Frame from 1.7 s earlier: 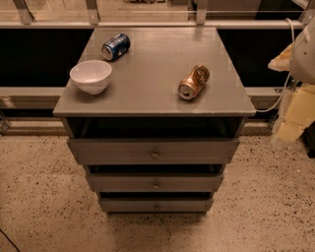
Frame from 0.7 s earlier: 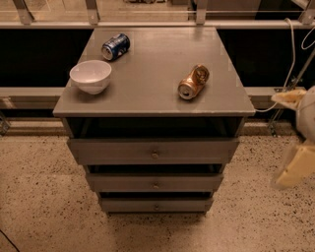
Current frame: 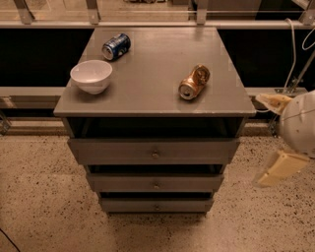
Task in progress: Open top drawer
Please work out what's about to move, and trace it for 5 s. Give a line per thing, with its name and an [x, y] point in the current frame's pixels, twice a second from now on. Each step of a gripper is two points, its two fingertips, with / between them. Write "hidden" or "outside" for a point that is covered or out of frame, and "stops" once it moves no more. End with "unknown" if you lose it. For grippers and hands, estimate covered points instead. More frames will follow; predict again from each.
robot gripper with yellow fingers: [256, 97]/[256, 184] [239, 104]/[234, 187] [222, 110]/[213, 190] [215, 121]/[214, 196] [204, 134]/[214, 204] [199, 136]/[211, 201] [198, 131]/[209, 191] [198, 128]/[208, 183] [197, 129]/[205, 181] [196, 131]/[201, 177] [195, 135]/[196, 168]

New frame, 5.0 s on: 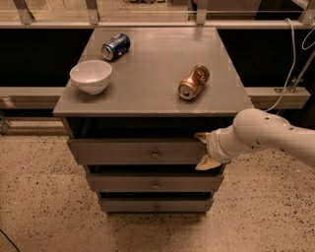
grey wooden top drawer: [154, 140] [154, 143] [154, 144] [154, 144] [154, 144] [154, 144] [154, 144] [154, 146] [154, 149] stops
robot gripper with yellow fingers: [195, 135]/[196, 168] [195, 149]/[197, 179] [195, 153]/[199, 190] [193, 148]/[200, 198] [188, 136]/[196, 197] [186, 138]/[191, 189] [186, 142]/[188, 180] [186, 150]/[188, 179] [186, 168]/[189, 195] [188, 157]/[193, 197] [191, 147]/[197, 199]

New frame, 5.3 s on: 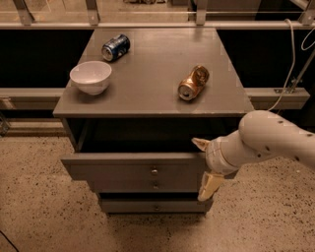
grey wooden top drawer: [154, 149] [154, 149] [154, 149] [154, 150] [154, 152] [154, 152] [154, 152] [154, 152] [154, 152] [154, 154] [154, 159]
robot gripper with yellow fingers: [192, 140]/[200, 200] [191, 144]/[196, 193] [190, 148]/[192, 185] [188, 163]/[192, 189] [191, 185]/[193, 196] [190, 164]/[202, 207] [188, 146]/[204, 209] [185, 147]/[196, 201] [184, 154]/[188, 191] [182, 160]/[190, 198] [182, 170]/[193, 212]

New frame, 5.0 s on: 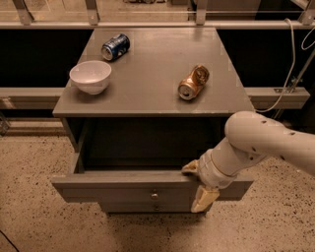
grey wooden top drawer: [154, 159] [154, 166] [154, 169] [154, 169] [154, 169] [154, 169] [154, 170] [153, 174] [153, 179] stops
robot gripper with yellow fingers: [182, 170]/[193, 212] [185, 181]/[195, 219] [186, 177]/[199, 215] [185, 169]/[195, 195] [180, 172]/[184, 179] [174, 178]/[176, 181] [166, 189]/[168, 192] [168, 197]/[170, 201] [175, 211]/[178, 216] [217, 230]/[221, 237] [284, 234]/[294, 250]

